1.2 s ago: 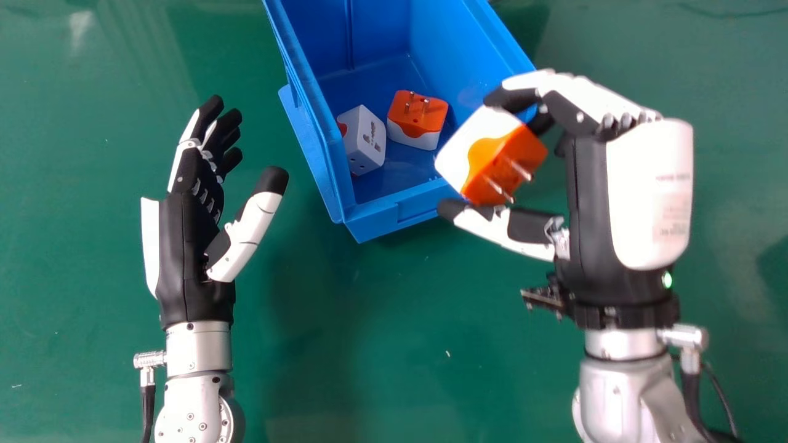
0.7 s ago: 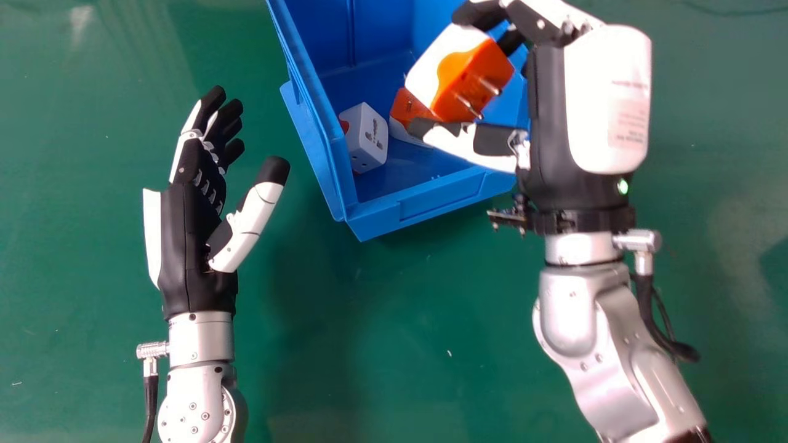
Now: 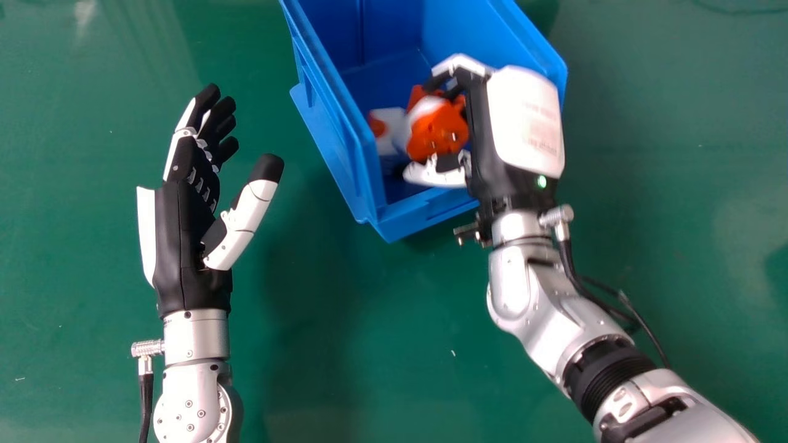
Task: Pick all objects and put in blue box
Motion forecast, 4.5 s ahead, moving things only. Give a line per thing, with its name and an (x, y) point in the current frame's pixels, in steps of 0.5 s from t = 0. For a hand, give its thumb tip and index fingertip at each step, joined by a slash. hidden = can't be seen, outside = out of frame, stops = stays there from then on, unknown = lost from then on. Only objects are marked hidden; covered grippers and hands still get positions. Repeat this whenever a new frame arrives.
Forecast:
orange and white plug adapter: (433, 129) (432, 139) (420, 141) (428, 144) (438, 153) stops
right robot hand: (405, 174)/(427, 85) (399, 180)/(426, 96) (395, 186)/(411, 98) (376, 157)/(434, 25) (367, 152)/(480, 0) (404, 147)/(514, 8) (467, 133)/(546, 21) (529, 120)/(577, 34) (532, 130)/(564, 53) (504, 160)/(530, 81)

